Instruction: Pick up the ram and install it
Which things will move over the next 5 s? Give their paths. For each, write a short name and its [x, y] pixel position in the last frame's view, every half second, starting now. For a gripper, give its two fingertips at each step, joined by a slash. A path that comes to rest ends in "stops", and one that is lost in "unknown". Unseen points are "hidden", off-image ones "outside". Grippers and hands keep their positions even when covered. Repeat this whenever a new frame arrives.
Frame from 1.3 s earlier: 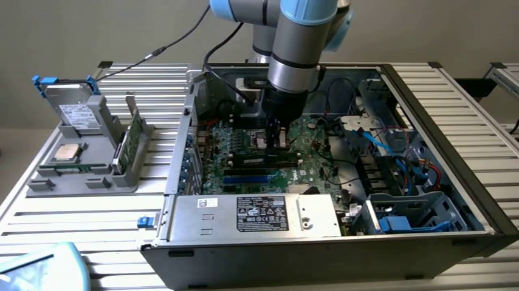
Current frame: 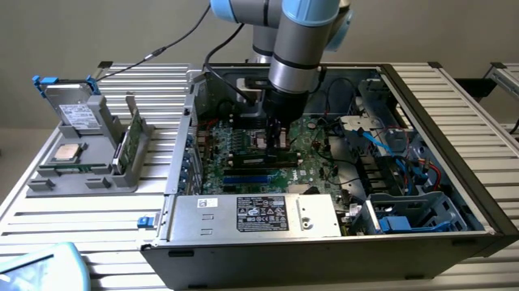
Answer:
gripper: [268, 159]/[269, 161] [269, 160]/[269, 161] [269, 160]/[269, 161] [269, 157]/[270, 163] [268, 153]/[270, 165] [267, 146]/[270, 160] [267, 146]/[270, 159] [267, 149]/[269, 157] stops

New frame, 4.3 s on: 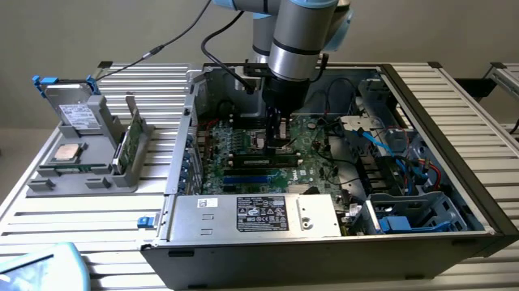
gripper: [268, 153]/[268, 153] [268, 153]/[268, 153] [268, 153]/[268, 153] [268, 153]/[268, 153] [275, 153]/[275, 153] [282, 152]/[282, 152] [282, 154]/[282, 154] [282, 155]/[282, 155] [282, 156]/[282, 156] [281, 153]/[281, 153] [275, 153]/[275, 153]

